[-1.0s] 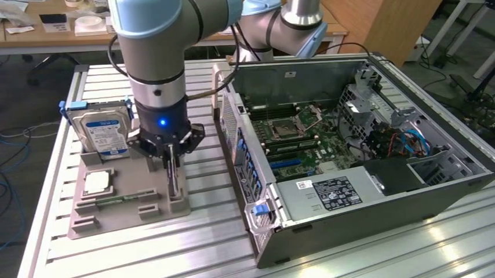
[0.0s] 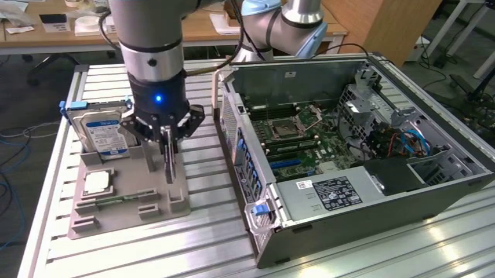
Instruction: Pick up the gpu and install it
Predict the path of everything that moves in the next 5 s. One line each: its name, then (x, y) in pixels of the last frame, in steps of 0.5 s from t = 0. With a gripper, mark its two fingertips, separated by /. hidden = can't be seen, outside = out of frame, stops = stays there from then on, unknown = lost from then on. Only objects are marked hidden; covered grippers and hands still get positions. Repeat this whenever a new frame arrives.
graphics card: (169, 153) (168, 149) (168, 146) (167, 140) (166, 132) (164, 121) (162, 111) (161, 103) (159, 96) (158, 88) (161, 85)
gripper: (174, 152)/(164, 153) (173, 146)/(163, 147) (173, 145)/(163, 146) (172, 140)/(162, 141) (171, 131)/(160, 132) (170, 122)/(158, 123) (168, 112)/(156, 112) (167, 102)/(154, 103) (165, 93)/(153, 94) stops

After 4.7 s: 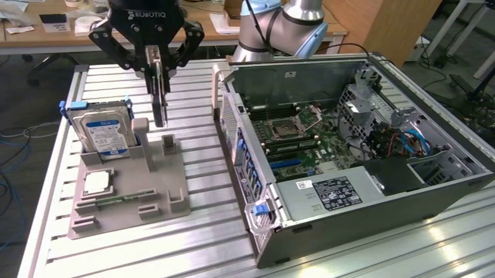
graphics card: (157, 85) (164, 85) (170, 84) (178, 84) (186, 83) (193, 83) (201, 83) (208, 82) (216, 82) (223, 82) (230, 81)
gripper: (165, 91)/(153, 92) (167, 91)/(154, 92) (174, 91)/(162, 92) (182, 90)/(170, 91) (190, 90)/(178, 90) (197, 89)/(186, 90) (204, 89)/(192, 89) (210, 88)/(199, 89) (217, 88)/(205, 88) (223, 87)/(212, 88) (229, 87)/(218, 87)

